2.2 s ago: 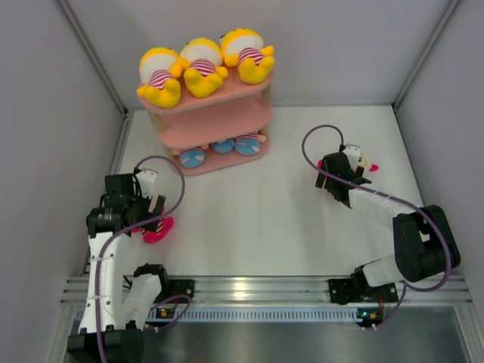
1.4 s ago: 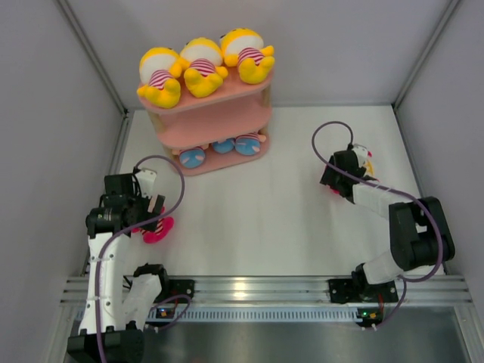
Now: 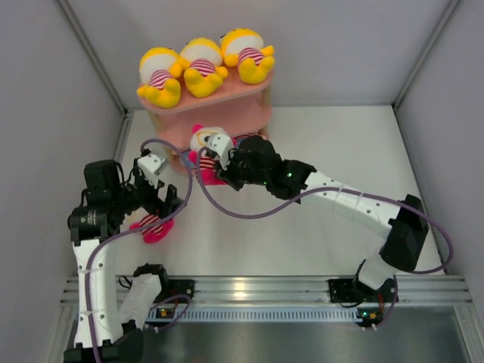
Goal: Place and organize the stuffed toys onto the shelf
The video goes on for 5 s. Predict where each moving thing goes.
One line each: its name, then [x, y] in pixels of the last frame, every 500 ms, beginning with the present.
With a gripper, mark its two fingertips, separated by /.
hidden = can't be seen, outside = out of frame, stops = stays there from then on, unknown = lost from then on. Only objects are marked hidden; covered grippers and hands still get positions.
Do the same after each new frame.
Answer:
pink striped plush toy: [211, 154] [191, 155] [185, 160] [182, 164] [181, 165] [179, 165] [178, 164] [206, 155] [220, 139] [234, 116] [232, 114]
robot's left gripper: [165, 184]/[186, 202] [169, 174]/[188, 190] [179, 180]/[179, 181] [180, 181]/[180, 181] [180, 181]/[180, 182] [180, 182]/[180, 182] [180, 182]/[180, 182] [145, 178]/[171, 188] [130, 201]/[154, 208] [129, 207]/[153, 214] [117, 216]/[141, 220]
robot's right gripper: [216, 176]/[217, 175] [194, 175]/[194, 174] [191, 184]/[192, 181] [202, 192]/[216, 171] [195, 182]/[210, 172] [200, 181]/[211, 175] [196, 175]/[197, 175] [221, 151]/[222, 151] [238, 132]/[239, 131] [249, 121]/[249, 120] [247, 119]/[247, 118]

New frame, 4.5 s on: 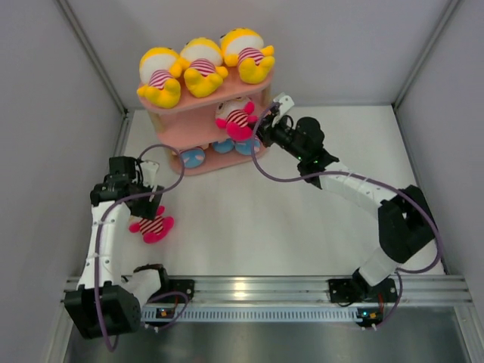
pink striped plush toy: [147, 217] [147, 217] [146, 217] [146, 202] [151, 198] [169, 194] [191, 183] [195, 148] [186, 134] [179, 128] [183, 126]
robot's left gripper: [127, 209]/[152, 215] [117, 217]/[140, 221] [133, 225]/[141, 226] [136, 208]/[137, 208] [142, 205]/[144, 205] [143, 206]/[146, 207] [109, 206]/[139, 210] [114, 213]/[142, 217] [118, 213]/[145, 217] stops
robot's right gripper: [250, 122]/[251, 122] [246, 119]/[248, 118] [243, 124]/[260, 112] [218, 163]/[232, 141] [170, 220]/[176, 193] [163, 205]/[163, 204] [200, 194]/[200, 192] [203, 153]/[204, 151] [190, 139]/[192, 138] [186, 134]/[192, 128] [187, 140]/[204, 126]

